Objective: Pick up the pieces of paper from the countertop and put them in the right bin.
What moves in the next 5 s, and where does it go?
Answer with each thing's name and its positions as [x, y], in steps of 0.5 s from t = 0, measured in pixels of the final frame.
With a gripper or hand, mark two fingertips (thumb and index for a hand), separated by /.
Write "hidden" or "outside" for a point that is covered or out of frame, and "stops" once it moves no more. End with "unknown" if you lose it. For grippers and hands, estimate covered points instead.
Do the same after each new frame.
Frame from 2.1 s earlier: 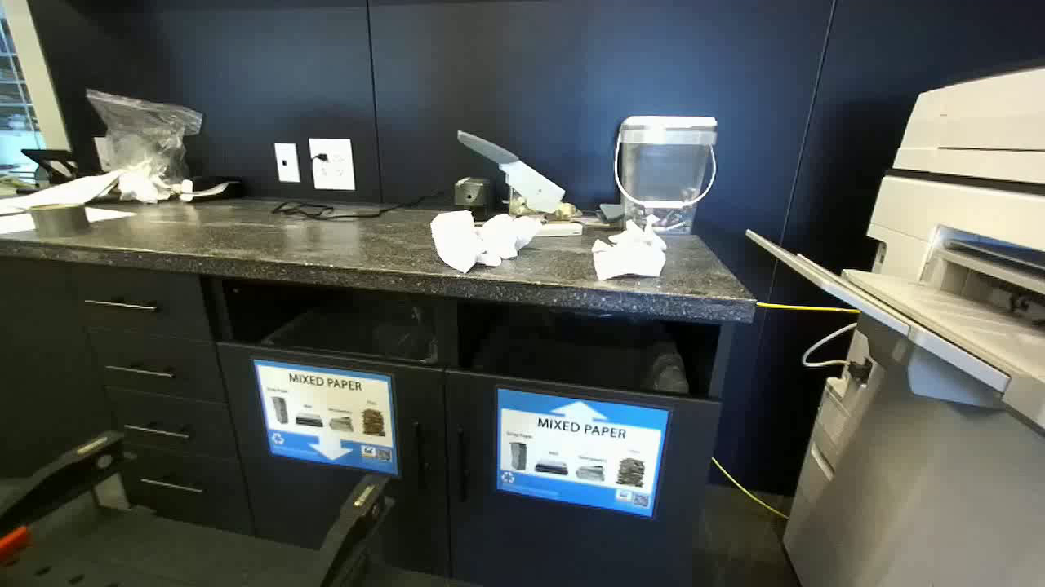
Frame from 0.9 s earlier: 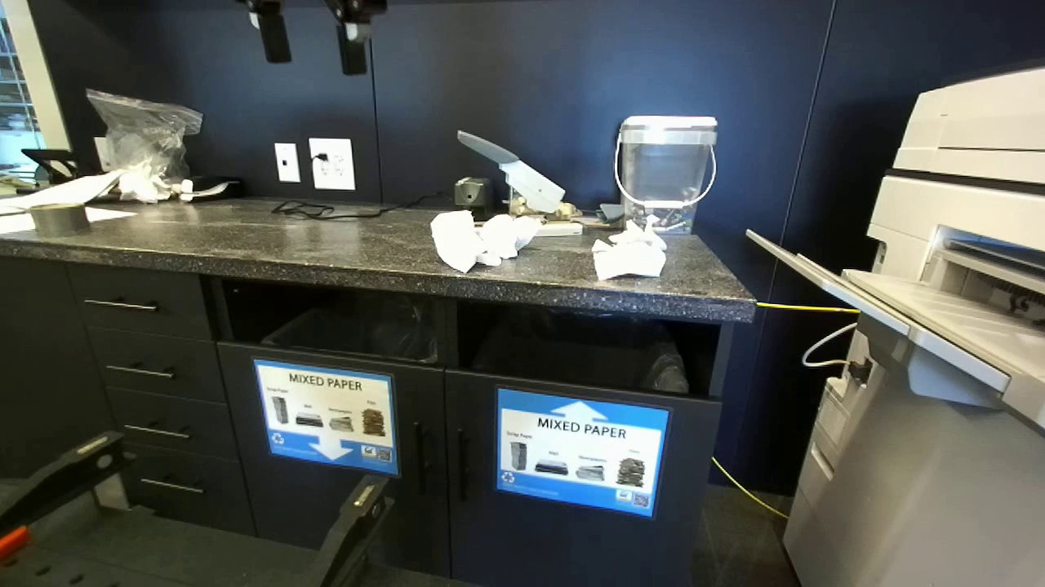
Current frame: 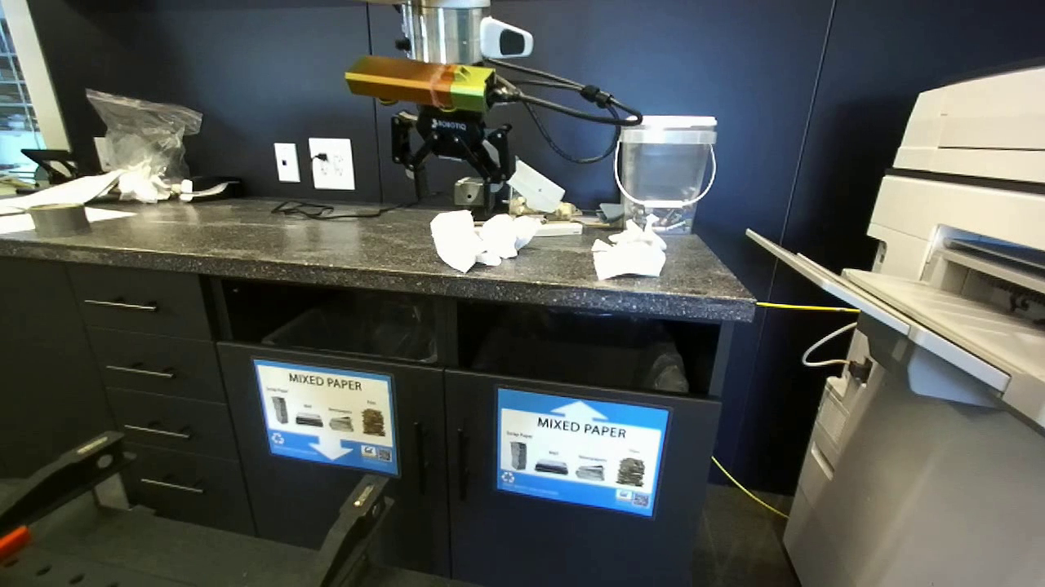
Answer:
crumpled white paper: [459, 240] [459, 240] [459, 240] [459, 241] [460, 241] [459, 242] [456, 244] [453, 246] [453, 250] [457, 261] [472, 295]
gripper: [489, 206]/[427, 197] [495, 200]/[440, 190] [479, 216]/[427, 207] [473, 230]/[421, 227] [475, 236]/[423, 235] [475, 237]/[423, 236] [470, 243]/[430, 242] [454, 249]/[442, 249] [449, 256]/[438, 256] [458, 270]/[448, 271] [476, 320]/[465, 321]

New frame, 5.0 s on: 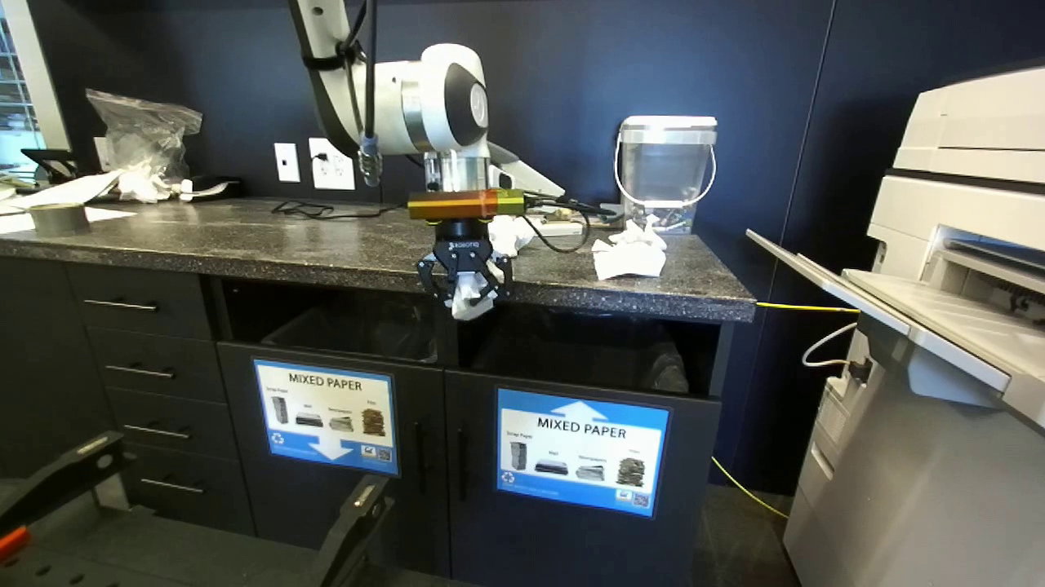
crumpled white paper: [472, 295] [494, 331] [507, 357] [516, 369] [525, 370] [532, 370] [545, 351] [554, 343] [558, 344] [571, 347] [576, 352]
gripper: [476, 320]/[465, 321] [490, 365]/[478, 365] [497, 385]/[486, 385] [505, 396]/[494, 394] [522, 389]/[513, 387] [529, 386]/[520, 383] [537, 376]/[529, 372] [542, 363]/[535, 360] [546, 370]/[528, 361] [555, 374]/[517, 354] [554, 366]/[511, 349]

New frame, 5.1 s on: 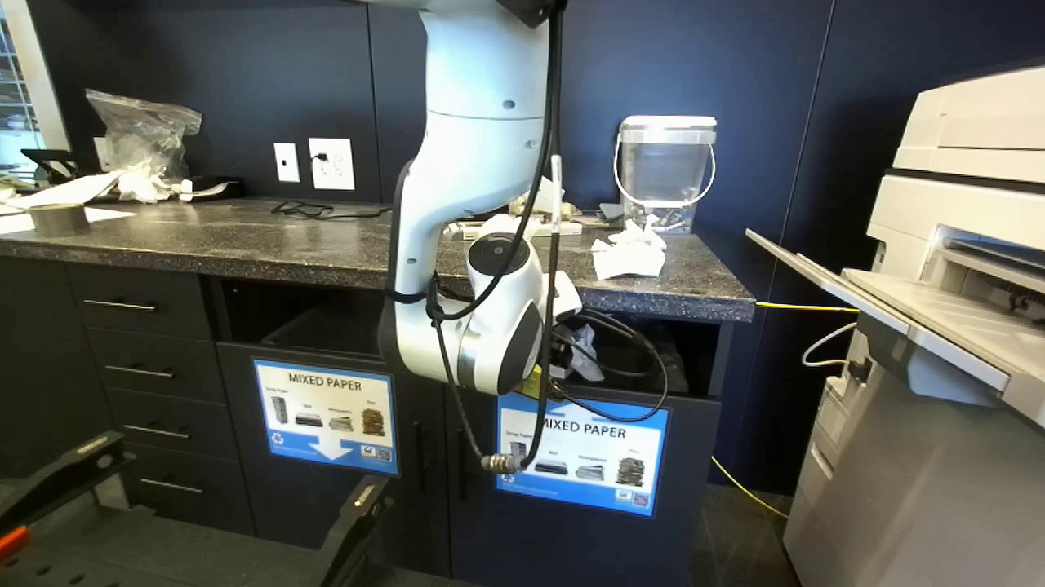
gripper: [553, 363]/[509, 348] [546, 343]/[498, 334] [550, 334]/[500, 329] [559, 337]/[509, 332] [547, 336]/[499, 334] [537, 333]/[487, 331] [535, 320]/[481, 321] [540, 287]/[481, 286] [563, 222]/[509, 220] [546, 219]/[496, 218] [542, 227]/[495, 224]

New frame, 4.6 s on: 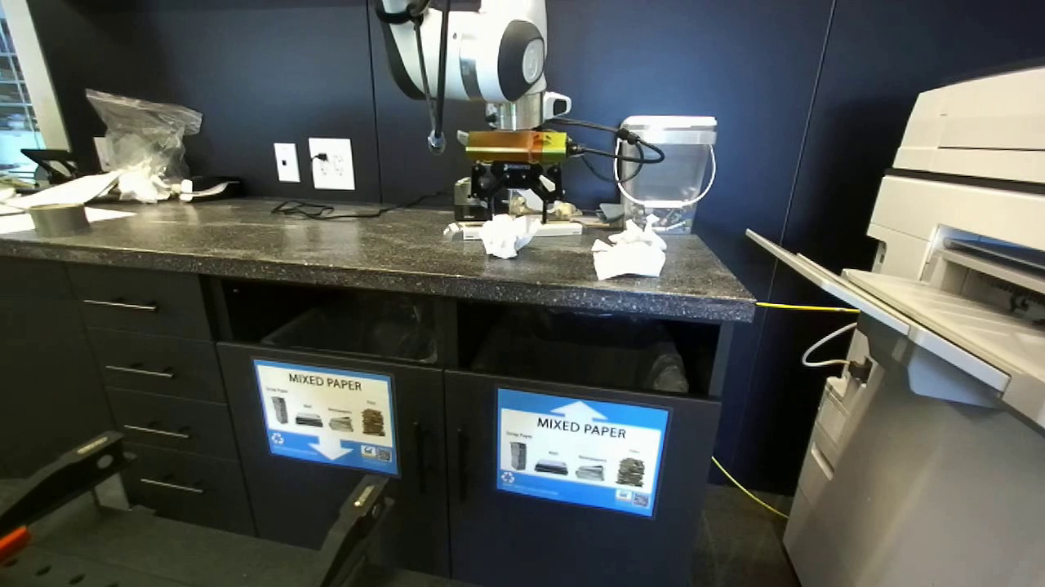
crumpled white paper: [509, 235] [508, 235] [510, 232] [508, 231] [500, 231] [494, 230] [493, 230] [492, 231] [493, 234] [494, 244] [495, 253]
white paper sheet: [59, 194] [59, 194] [59, 194] [43, 167] hidden hidden hidden hidden hidden hidden hidden
human hand: outside outside outside [38, 157]/[45, 159] outside outside outside outside [34, 143]/[45, 137] [52, 154]/[66, 152] [71, 166]/[86, 167]
gripper: [545, 220]/[496, 219] [542, 229]/[495, 225] [540, 233]/[494, 229] [535, 225]/[489, 221] [523, 229]/[479, 225] [519, 237]/[477, 233] [507, 239]/[486, 237] [501, 239]/[489, 239] [502, 244]/[492, 244] [510, 252]/[499, 253] [510, 263]/[497, 264]

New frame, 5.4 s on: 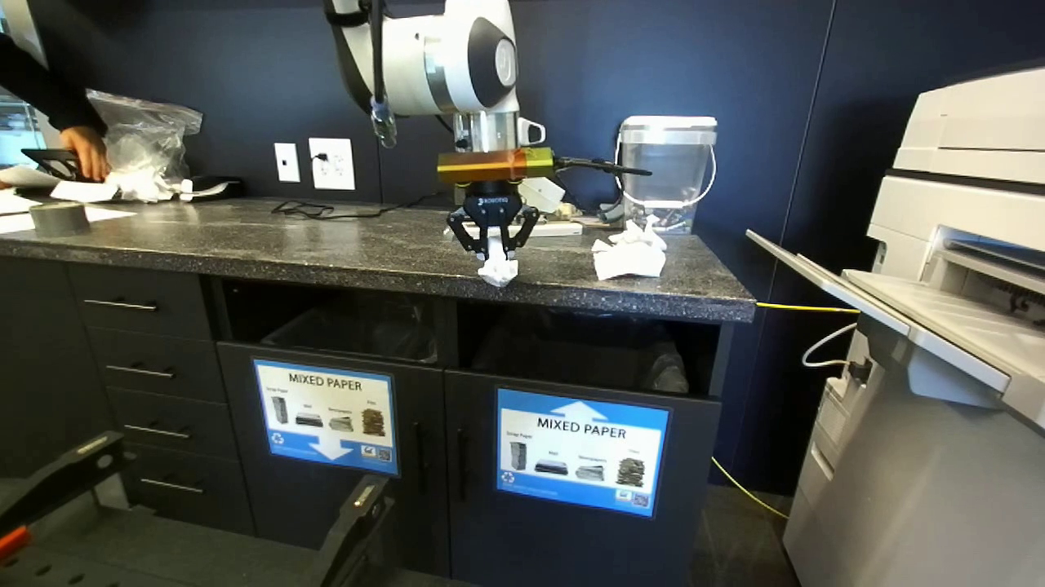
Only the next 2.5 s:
crumpled white paper: [496, 261] [478, 346] [487, 366] [500, 364] hidden hidden
human hand: [87, 174]/[103, 179] [94, 173]/[101, 182] [72, 156]/[90, 161] [60, 167]/[83, 167] [33, 155]/[51, 151] [11, 129]/[21, 126]
gripper: [507, 272]/[494, 273] [490, 355]/[476, 355] [498, 372]/[485, 371] [511, 358]/[499, 357] [521, 356]/[510, 355] [526, 365]/[516, 363]

